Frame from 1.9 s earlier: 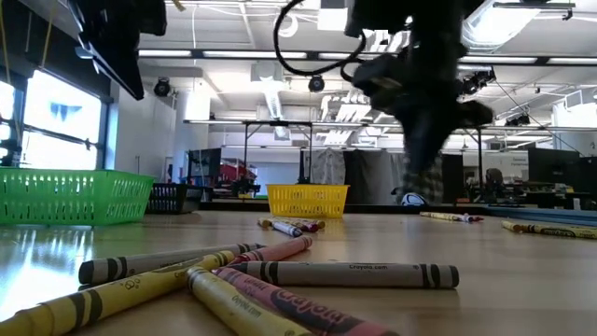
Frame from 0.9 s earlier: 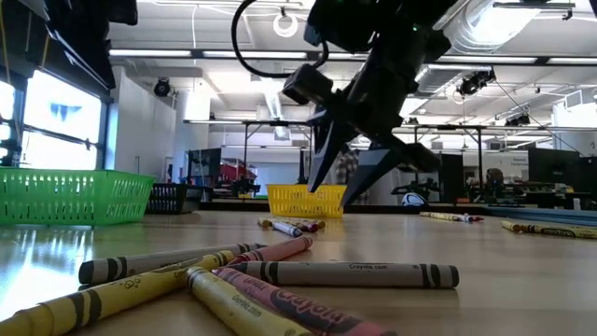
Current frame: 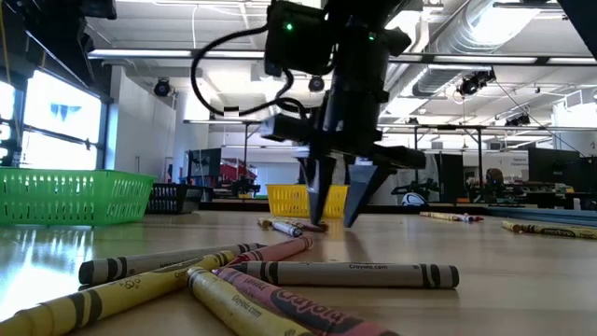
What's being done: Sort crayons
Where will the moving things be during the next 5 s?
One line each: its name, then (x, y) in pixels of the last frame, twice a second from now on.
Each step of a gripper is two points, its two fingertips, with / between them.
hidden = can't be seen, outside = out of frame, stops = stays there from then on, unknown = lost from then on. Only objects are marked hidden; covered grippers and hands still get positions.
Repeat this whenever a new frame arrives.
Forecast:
red crayon: (306, 226) (313, 225) (314, 225) (311, 223) (280, 183) (240, 115) (232, 91) (225, 80) (220, 78) (215, 76) (213, 78)
purple crayon: (301, 223) (303, 223) (303, 223) (327, 221) (368, 218) (390, 216) (403, 215) (409, 215) (412, 215) stops
yellow crayon: (306, 223) (306, 223) (306, 223) (334, 221) (376, 218) (395, 216) (407, 215) (411, 215) stops
robot's left gripper: (92, 85)/(90, 83) (89, 84)/(87, 82) (85, 85)/(83, 83) (82, 86)/(79, 84) (82, 83)/(81, 81) (107, 66)/(108, 63) (165, 54)/(166, 47) (192, 66)/(196, 54) (203, 71)/(208, 54) (215, 69)/(219, 53) (217, 60)/(218, 59)
robot's right gripper: (319, 224)/(346, 227) (315, 223)/(342, 227) (325, 237)/(343, 239) (328, 237)/(329, 237) (280, 189)/(282, 190) (240, 102)/(241, 103) (241, 92)/(242, 93) (226, 81)/(227, 82) (222, 78)/(223, 79) stops

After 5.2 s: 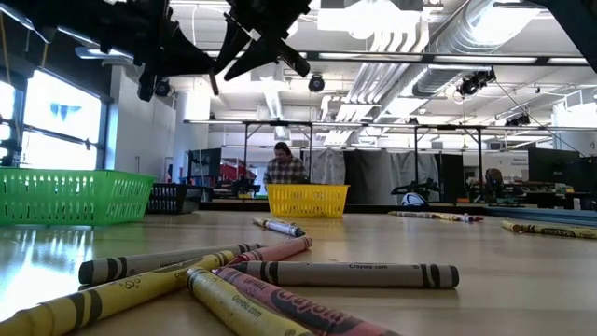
red crayon: (213, 80) (176, 122) (172, 146) (169, 169) hidden hidden hidden hidden hidden hidden hidden
red crayon: (471, 218) (471, 218) (471, 218) (471, 218) (471, 218) (471, 218) (471, 218) (471, 218) (471, 218) (471, 218) (448, 173)
robot's left gripper: (215, 69)/(215, 68) (180, 111)/(180, 110) (162, 157)/(162, 157) (165, 166)/(170, 165) (198, 102)/(200, 96) (197, 49)/(197, 43) (198, 44)/(198, 38) stops
robot's right gripper: (219, 76)/(226, 81) (249, 76)/(263, 86) (268, 89)/(283, 96) (280, 95)/(294, 101) (338, 98)/(350, 99) (419, 117)/(428, 114) (468, 181)/(484, 180) (463, 195)/(479, 196) (463, 211)/(479, 212) (469, 221)/(483, 221) (480, 218)/(481, 218)

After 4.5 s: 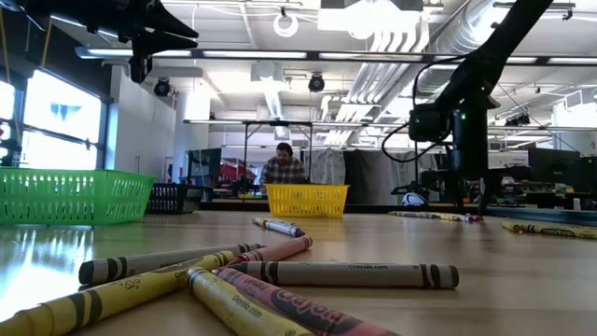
red crayon: (471, 218) (448, 173) (425, 127) (385, 83) (332, 36) (292, 17) (269, 5) stops
robot's left gripper: (198, 44)/(199, 38) (198, 43)/(198, 37) (197, 42)/(198, 36) (220, 45)/(221, 39) (244, 25)/(242, 8) (257, 28)/(256, 6) (259, 27)/(259, 5) (271, 11)/outside (271, 18)/outside (271, 18)/outside (272, 8)/(272, 2)
robot's right gripper: (469, 221)/(483, 221) (480, 218)/(481, 218) (450, 158)/(450, 159) (376, 56)/(376, 57) (329, 37)/(329, 38) (281, 7)/(281, 7) (267, 5)/(267, 6) (268, 7)/(269, 7) (266, 4)/(266, 5) outside outside

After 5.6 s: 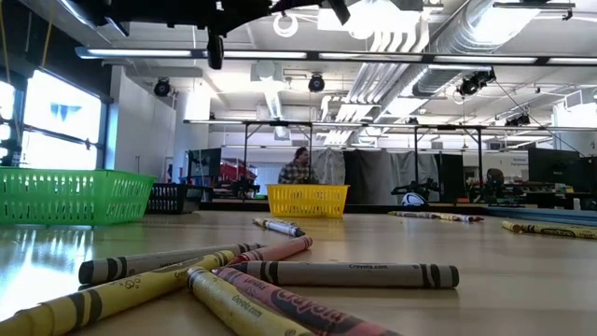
red crayon: (273, 7) (203, 79) (170, 145) hidden hidden hidden hidden hidden hidden hidden hidden
yellow crayon: (512, 227) (512, 227) (512, 227) (512, 227) (512, 227) (512, 227) (512, 227) (512, 227) (485, 202) (450, 171) (415, 141)
robot's left gripper: (271, 10)/(271, 10) (200, 94)/(200, 94) (163, 155)/(163, 155) (159, 173)/(164, 173) (200, 106)/(202, 100) (206, 62)/(207, 56) stops
robot's right gripper: (264, 1)/(271, 11) outside/(295, 3) outside/(297, 11) (289, 2)/(299, 14) (329, 39)/(340, 48) (406, 126)/(416, 127) (469, 196)/(483, 194) (483, 216)/(502, 218) (502, 224)/(522, 225) (515, 235)/(519, 235) (432, 168)/(433, 168)

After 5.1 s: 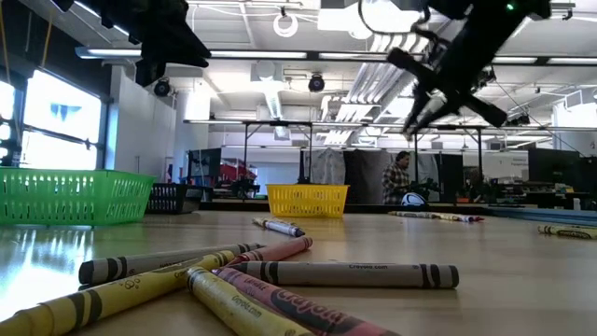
yellow crayon: (409, 134) (359, 124) (332, 161) (326, 168) hidden hidden hidden hidden hidden hidden hidden
purple crayon: (415, 215) (415, 215) (415, 215) (415, 215) (415, 215) (415, 215) (415, 215) (416, 215) (405, 194) (375, 144) (334, 70)
robot's left gripper: (208, 65)/(210, 59) (209, 68)/(211, 62) (209, 70)/(211, 65) (207, 83)/(210, 78) (207, 83)/(210, 79) (198, 94)/(201, 90) (198, 94)/(201, 90) (198, 94)/(201, 90) (198, 94)/(201, 90) (211, 79)/(213, 74) (274, 32)/(274, 26)
robot's right gripper: (405, 137)/(405, 137) (353, 121)/(353, 121) (330, 164)/(330, 164) (325, 166)/(328, 167) (320, 155)/(326, 160) (392, 184)/(399, 186) (415, 202)/(422, 203) (421, 220)/(427, 220) (417, 222)/(418, 222) (377, 158)/(378, 158) (327, 61)/(328, 62)

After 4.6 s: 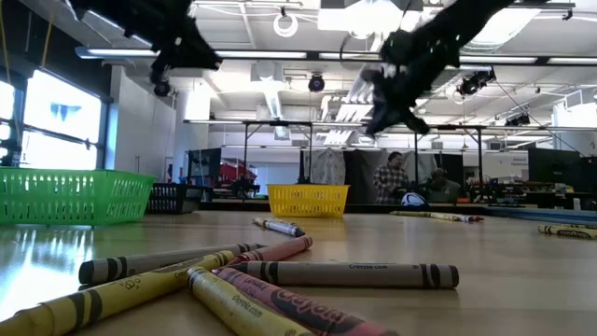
purple crayon: (369, 133) (326, 54) (318, 40) (312, 21) (311, 17) (311, 15) (263, 43) (131, 99) (81, 148) hidden hidden
robot's left gripper: (221, 66)/(223, 62) (279, 31)/(280, 25) (290, 37)/(291, 17) (311, 20)/outside (315, 16)/outside (316, 8)/(316, 7) (284, 35)/(284, 35) (110, 100)/(111, 100) (76, 159)/(79, 158) (80, 124)/(83, 114) outside
robot's right gripper: (365, 136)/(366, 136) (324, 57)/(325, 58) (317, 45)/(317, 45) (311, 27)/(311, 27) (310, 21)/(310, 22) (309, 19)/(309, 20) (318, 16)/(323, 29) (347, 33)/(353, 46) (347, 39)/(354, 50) (347, 36)/(354, 48) (350, 28)/(356, 41)

